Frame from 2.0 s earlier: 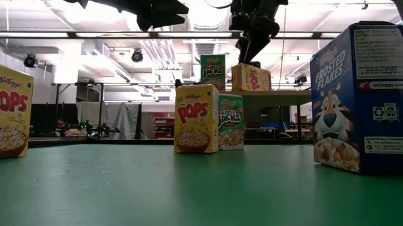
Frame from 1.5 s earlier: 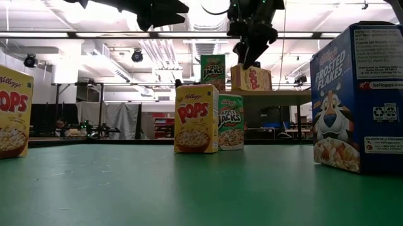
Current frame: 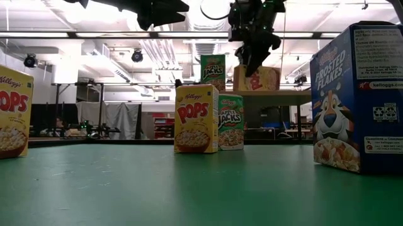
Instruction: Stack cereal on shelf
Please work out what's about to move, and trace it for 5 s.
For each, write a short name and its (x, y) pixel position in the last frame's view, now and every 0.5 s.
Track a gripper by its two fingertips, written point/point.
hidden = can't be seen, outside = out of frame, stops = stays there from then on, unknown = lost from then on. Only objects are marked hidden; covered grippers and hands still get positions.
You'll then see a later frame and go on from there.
yellow Pops cereal box: (256, 78) (255, 43) (240, 37) (228, 32) (225, 30) (223, 21) (222, 13) (223, 9) (223, 7) (223, 7) (221, 12)
robot's left gripper: (185, 18)/(188, 9) (182, 18)/(185, 8) (184, 19)/(188, 9) (190, 21)/(194, 11) (193, 7)/outside (199, 11)/(201, 2) (201, 12)/(204, 1) (200, 9)/outside (210, 12)/outside (212, 11)/(215, 2) (212, 12)/(215, 5)
robot's right gripper: (249, 75)/(244, 77) (248, 32)/(242, 39) (236, 18)/(230, 25) (229, 14)/(225, 21) (225, 13)/(221, 20) outside/(219, 2) outside outside outside outside outside

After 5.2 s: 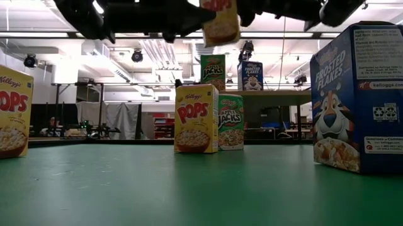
yellow Pops cereal box: (220, 15) (202, 31) (203, 31) (203, 31) (203, 31) (203, 30) (205, 25) (243, 45) (274, 63) (279, 74) (280, 75)
robot's left gripper: (210, 20)/(213, 14) (195, 37)/(196, 33) (196, 38)/(197, 34) (196, 37)/(198, 33) (195, 37)/(198, 33) (195, 36)/(198, 32) (195, 32)/(199, 27) (189, 22)/(192, 16) (174, 13)/(175, 5) (172, 16)/(172, 10) (171, 17)/(172, 11)
robot's right gripper: outside (220, 1)/(218, 11) (212, 8)/(211, 19) outside/(209, 11) (210, 11)/(208, 19) (210, 11)/(209, 16) (213, 8)/(212, 13) (245, 27)/(243, 30) (272, 45)/(272, 48) (278, 61)/(278, 63) (277, 62)/(277, 64)

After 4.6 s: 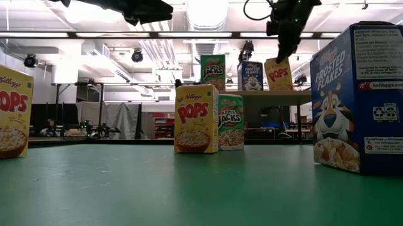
robot's left gripper: (172, 16)/(172, 10) (171, 18)/(172, 12) (171, 19)/(172, 12) (171, 20)/(171, 13) (171, 21)/(171, 14) (171, 21)/(171, 14) (171, 21)/(171, 14) (171, 21)/(171, 14) (172, 19)/(173, 12) (173, 25)/(174, 20) (171, 29)/(169, 26)
robot's right gripper: (278, 61)/(278, 63) (277, 62)/(277, 64) (275, 56)/(277, 58) (275, 37)/(276, 41) (294, 72)/(294, 72) (291, 73)/(291, 73) (288, 74)/(288, 74) (289, 74)/(289, 74) (258, 64)/(258, 64) (230, 55)/(230, 55) (236, 61)/(236, 61)

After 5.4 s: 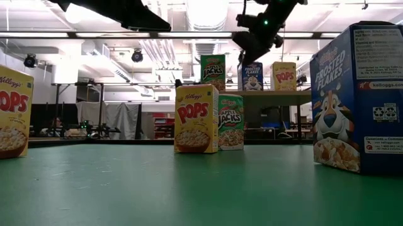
robot's left gripper: (171, 29)/(169, 27) (171, 28)/(169, 26) (171, 27)/(170, 25) (171, 28)/(170, 25) (171, 28)/(170, 25) (171, 28)/(170, 25) (171, 28)/(170, 25) (171, 28)/(170, 24) (171, 28)/(170, 24) (169, 32)/(169, 27) (177, 43)/(173, 31)
robot's right gripper: (245, 65)/(246, 65) (246, 74)/(246, 74) (243, 75)/(243, 75) (246, 77)/(246, 77) (253, 79)/(253, 79) (251, 82)/(251, 81) (250, 87)/(250, 87) (253, 89)/(253, 89) (251, 87)/(251, 87) (250, 61)/(250, 61) (240, 47)/(240, 47)

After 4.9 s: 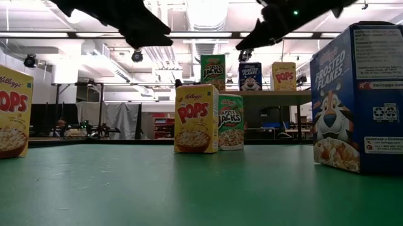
yellow Pops cereal box: (196, 119) (196, 119) (196, 119) (196, 119) (196, 119) (196, 119) (196, 119) (196, 119) (198, 118) (202, 99) (254, 51)
robot's left gripper: (172, 42)/(170, 32) (197, 62)/(195, 52) (198, 76)/(196, 69) (193, 76)/(189, 71) (185, 47)/(178, 42) (176, 36)/(171, 38) (172, 32)/(167, 34) stops
robot's right gripper: (238, 48)/(238, 48) (250, 42)/(250, 42) (255, 42)/(255, 42) (253, 42)/(253, 42) (227, 45)/(227, 45) (218, 60)/(218, 60) (200, 69)/(201, 72) (205, 91)/(210, 94) (207, 99)/(209, 99) (211, 80)/(212, 82) (259, 36)/(259, 39)

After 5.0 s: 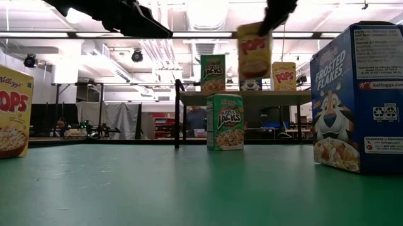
yellow Pops cereal box: (254, 51) (279, 71) (280, 72) (280, 72) (282, 72) (288, 72) stops
robot's right gripper: (259, 36)/(259, 39) (281, 59)/(283, 60) (279, 56)/(283, 58) (270, 43)/(276, 46) (275, 53)/(275, 53) (284, 51)/(284, 51) (289, 52)/(289, 52) (294, 54)/(294, 54) (299, 63)/(299, 63) (300, 72)/(300, 71) (295, 81)/(295, 81)

